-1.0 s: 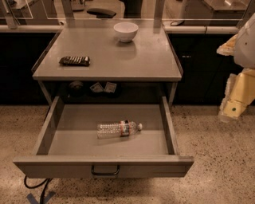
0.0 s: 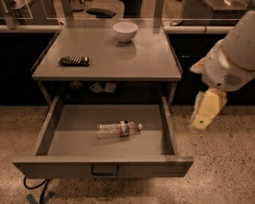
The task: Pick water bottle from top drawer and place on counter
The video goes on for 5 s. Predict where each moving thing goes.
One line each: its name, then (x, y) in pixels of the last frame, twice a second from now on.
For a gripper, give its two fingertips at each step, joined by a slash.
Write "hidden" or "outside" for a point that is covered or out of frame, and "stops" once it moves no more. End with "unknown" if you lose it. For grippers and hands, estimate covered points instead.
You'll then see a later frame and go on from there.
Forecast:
robot gripper with yellow fingers: (195, 129)/(191, 69) (163, 142)/(161, 87) (137, 145)/(135, 95) (127, 145)/(124, 96) (116, 144)/(113, 97) (102, 138)/(105, 95) (98, 137)/(106, 98) (101, 138)/(110, 103) (103, 141)/(113, 108) (104, 144)/(114, 112) (105, 145)/(115, 114)

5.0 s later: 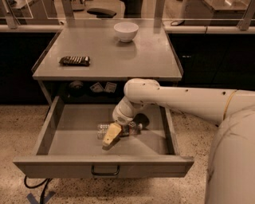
clear plastic water bottle: (118, 129) (118, 130) (118, 131) (116, 126) (112, 110) (109, 96) (111, 89) (117, 73) (127, 49) (135, 47) (137, 51)
robot gripper with yellow fingers: (105, 145)/(115, 114) (106, 141)/(112, 122) (107, 138)/(111, 126) (104, 132)/(108, 120) (101, 116)/(105, 104) (97, 103)/(101, 90) (99, 96)/(102, 82) (105, 80)/(108, 67) (115, 57)/(118, 43) (123, 54)/(126, 41) (126, 56)/(131, 44)

